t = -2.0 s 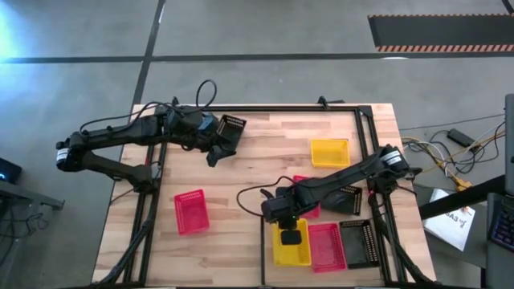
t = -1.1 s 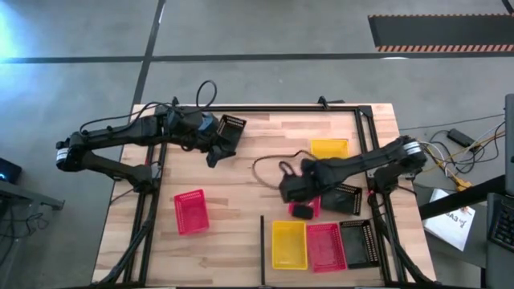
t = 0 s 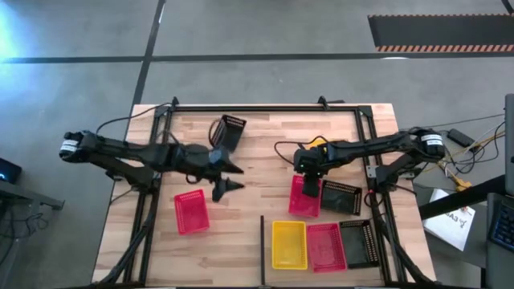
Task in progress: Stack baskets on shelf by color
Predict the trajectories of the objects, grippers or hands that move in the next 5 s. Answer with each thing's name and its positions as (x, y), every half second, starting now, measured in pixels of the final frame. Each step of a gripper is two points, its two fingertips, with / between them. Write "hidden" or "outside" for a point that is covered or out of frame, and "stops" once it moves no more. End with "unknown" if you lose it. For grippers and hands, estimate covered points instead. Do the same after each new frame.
pink basket: (304, 197) (304, 194) (311, 190) (324, 207) (326, 243) (326, 249) stops
black basket: (228, 133) (228, 133) (228, 133) (228, 133) (228, 133) (228, 133) (228, 133) (228, 133) (228, 133) (239, 133) (266, 131)
robot's left gripper: (244, 173)/(245, 186) (262, 189)/(263, 202) (263, 186)/(267, 197) (262, 184)/(266, 195) (259, 183)/(261, 194) (251, 182)/(253, 193) (230, 160)/(237, 168) (209, 130)/(219, 132) (209, 130)/(219, 132) (223, 138)/(224, 138) (261, 126)/(261, 126)
robot's right gripper: (304, 180)/(305, 175) (305, 181)/(305, 181) (312, 159)/(312, 159) (322, 202)/(322, 202) (321, 227)/(321, 227) (322, 226)/(322, 225) (319, 222)/(319, 214) (315, 169)/(319, 165) (311, 174)/(314, 172) (319, 171)/(321, 169) (336, 155)/(338, 153)

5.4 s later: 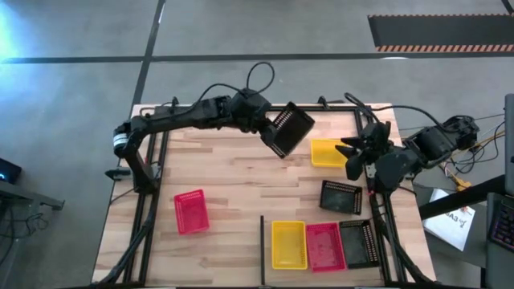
black basket: (288, 130) (292, 148) (293, 156) (316, 182) (340, 209) (363, 235) (362, 241) (361, 246) (359, 245) stops
robot's left gripper: (277, 126)/(277, 126) (282, 142)/(282, 142) (285, 149)/(285, 149) (296, 151)/(297, 153) (292, 146)/(297, 158) (288, 147)/(292, 160) (287, 148)/(291, 160) (287, 148)/(291, 160) (287, 148)/(291, 160) (287, 148)/(291, 161) (287, 153)/(291, 166)
robot's right gripper: (335, 147)/(340, 141) (312, 139)/(319, 131) (308, 143)/(314, 137) (315, 141)/(315, 141) (329, 161)/(329, 161) (351, 211)/(351, 211) (345, 225)/(345, 225) (347, 227)/(346, 222) (348, 225)/(346, 219) (345, 224)/(345, 224) (345, 230)/(344, 223)

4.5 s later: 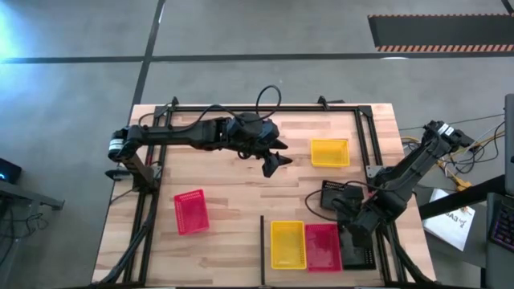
yellow basket: (330, 153) (330, 153) (330, 153) (330, 153) (328, 153) (321, 150) (308, 149) (292, 185) (291, 240) stops
robot's left gripper: (287, 148)/(291, 161) (287, 153)/(291, 166) (276, 154)/(280, 166) (262, 165)/(268, 177) (255, 171)/(261, 184) (255, 174)/(261, 186) (247, 171)/(253, 183) (224, 154)/(231, 166) (221, 158)/(228, 170) (221, 163)/(227, 175) (222, 164)/(228, 176)
robot's right gripper: (345, 224)/(345, 224) (345, 230)/(344, 223) (339, 179)/(342, 174) (345, 153)/(352, 149) (341, 153)/(348, 151) (341, 151)/(341, 150) (321, 129)/(321, 129) (293, 167)/(293, 167) (290, 221)/(290, 220) (287, 225)/(287, 225) (286, 219)/(286, 218)

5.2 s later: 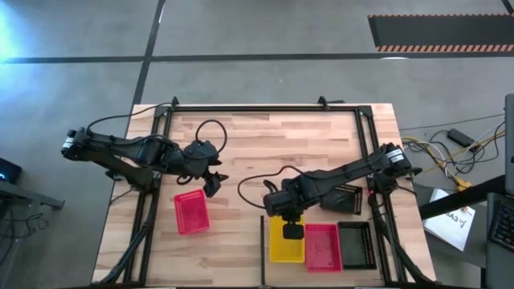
yellow basket: (287, 238) (287, 238) (287, 232) (287, 232) (286, 242) (286, 249) stops
pink basket: (191, 212) (191, 212) (191, 212) (191, 212) (191, 212) (191, 212) (191, 212) (191, 212) (191, 212) (205, 206) (230, 192)
robot's left gripper: (222, 164)/(228, 176) (226, 166)/(232, 178) (238, 175)/(245, 186) (246, 177)/(253, 187) (246, 177)/(253, 187) (244, 178)/(251, 188) (193, 202)/(204, 208) (170, 219)/(184, 219) (171, 220)/(183, 219) (191, 217)/(192, 217) (216, 195)/(216, 195)
robot's right gripper: (285, 216)/(285, 216) (284, 215)/(283, 208) (285, 212)/(285, 210) (286, 202)/(286, 202) (284, 217)/(284, 217) (280, 220)/(280, 220) (295, 182)/(295, 182) (296, 182)/(296, 182) (294, 182)/(294, 181) (290, 169)/(290, 169) (272, 167)/(273, 163)

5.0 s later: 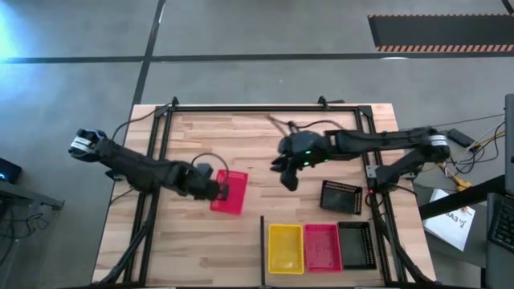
pink basket: (230, 192) (236, 183) (241, 182) (258, 179) (297, 175) (316, 209) (327, 243) (327, 241) (324, 244) stops
robot's left gripper: (216, 195)/(216, 195) (224, 184)/(224, 184) (228, 181)/(228, 181) (229, 177)/(237, 180) stops
robot's right gripper: (272, 167)/(273, 163) (245, 162)/(247, 155) (245, 163)/(245, 162) (257, 163)/(257, 162) (299, 150)/(299, 150) (318, 196)/(318, 196) (312, 223)/(312, 223) (317, 221)/(317, 221) (316, 225)/(315, 221) (316, 227)/(314, 220) (321, 202)/(322, 200)

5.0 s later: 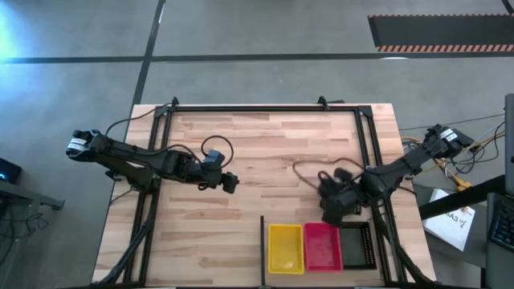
black basket: (341, 197) (341, 197) (342, 202) (343, 209) (342, 211) (342, 210) (340, 207) (340, 202) (343, 197) (348, 215) (354, 233)
robot's right gripper: (321, 202)/(322, 200) (337, 182)/(339, 179) (334, 185)/(336, 179) (333, 194)/(334, 188) (334, 194)/(336, 186) (333, 197)/(333, 189) (325, 196)/(325, 193) (337, 173)/(337, 173) (346, 177)/(346, 177) (371, 217)/(372, 217) (370, 230)/(370, 230)

